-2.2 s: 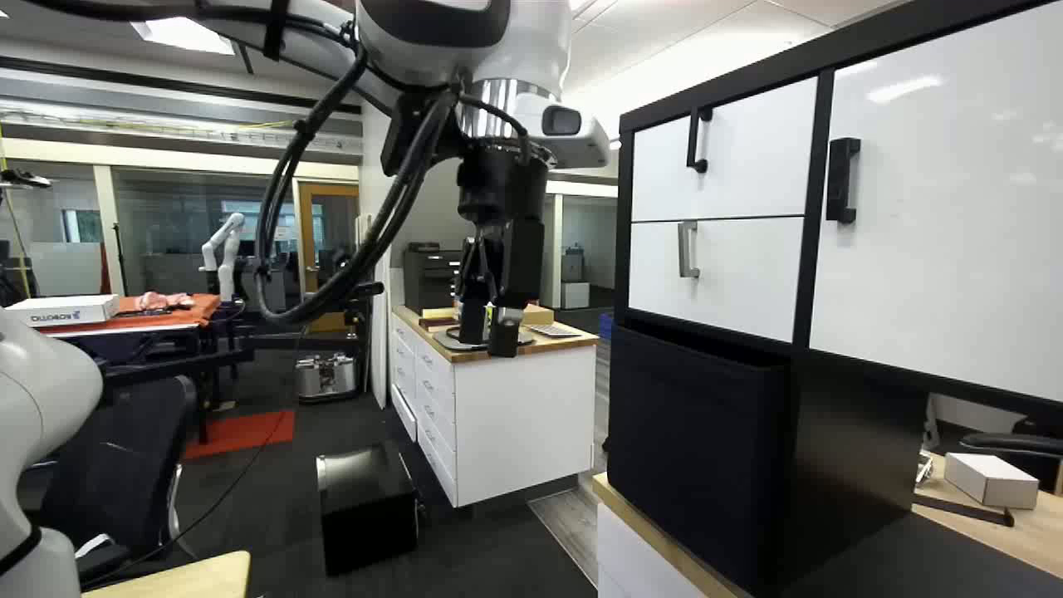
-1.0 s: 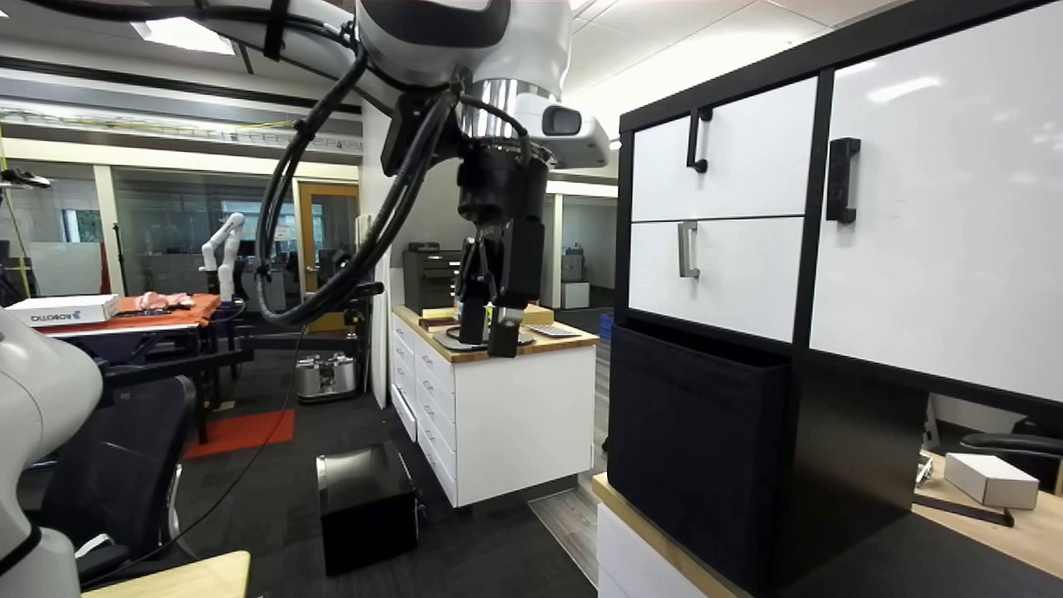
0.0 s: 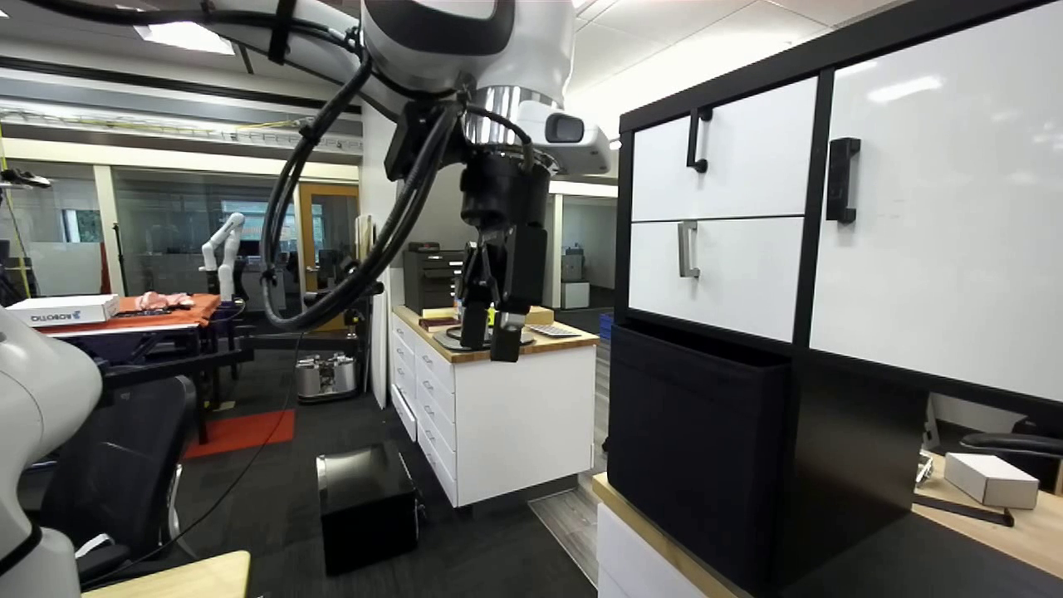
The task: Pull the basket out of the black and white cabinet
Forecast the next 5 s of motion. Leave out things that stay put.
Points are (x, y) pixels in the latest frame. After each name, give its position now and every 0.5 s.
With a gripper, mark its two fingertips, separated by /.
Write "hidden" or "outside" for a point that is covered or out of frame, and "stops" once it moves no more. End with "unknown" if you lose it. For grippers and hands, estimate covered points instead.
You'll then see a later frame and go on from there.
gripper: (505, 361)/(475, 349) (535, 365)/(497, 355) (580, 352)/(534, 345) (631, 347)/(578, 344) (676, 346)/(616, 349) (698, 325)/(637, 338) (702, 334)/(644, 351) (689, 358)/(634, 376) (678, 364)/(632, 380) (697, 326)/(647, 353) (698, 348)/(649, 374)

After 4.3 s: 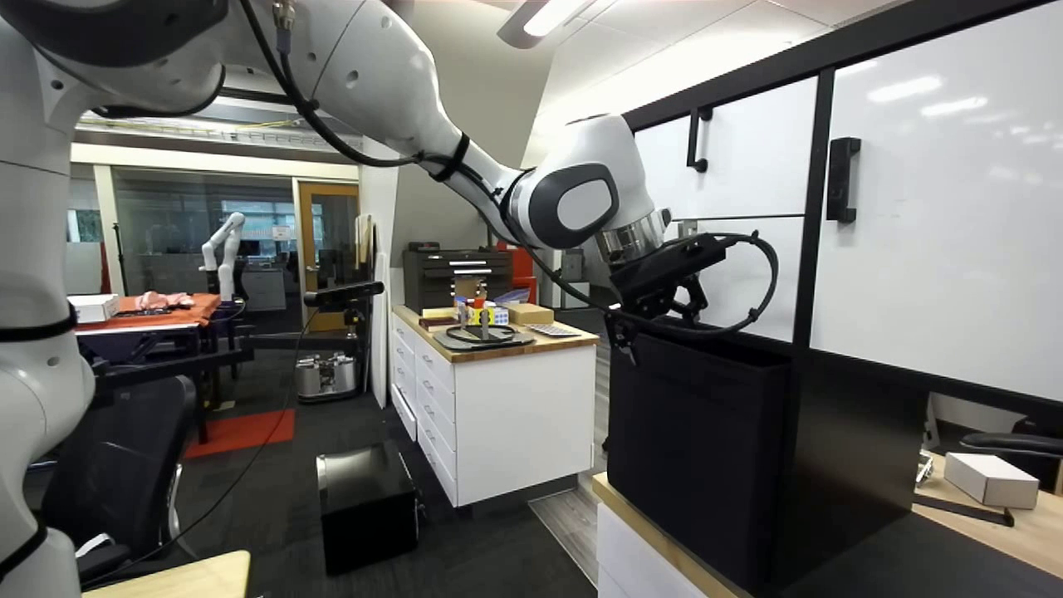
black fabric basket: (724, 442) (724, 442) (724, 442) (724, 442) (723, 443) (711, 446) (691, 451) (677, 454) (671, 456) stops
gripper: (691, 342)/(639, 365) (698, 333)/(648, 360) (700, 358)/(653, 384) (696, 366)/(666, 384) (688, 371)/(679, 376) (666, 376)/(660, 380) (629, 387)/(622, 390) (600, 396)/(592, 399) (591, 400)/(583, 403) (597, 397)/(562, 409) (597, 395)/(531, 411)

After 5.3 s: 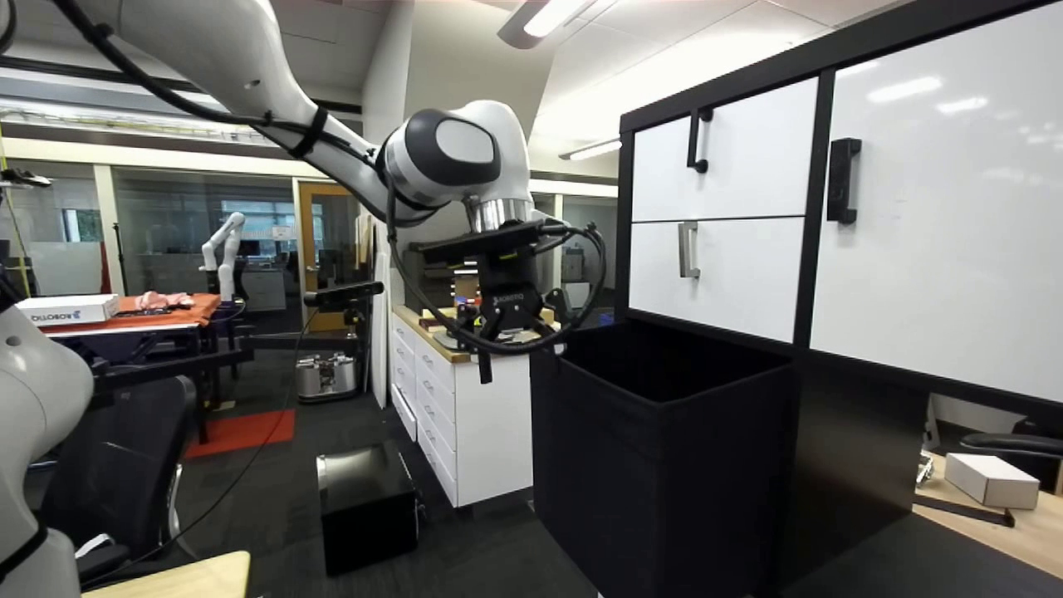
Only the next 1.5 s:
gripper: (559, 380)/(494, 387) (516, 316)/(463, 316) (519, 318)/(479, 303) (540, 320)/(500, 305)

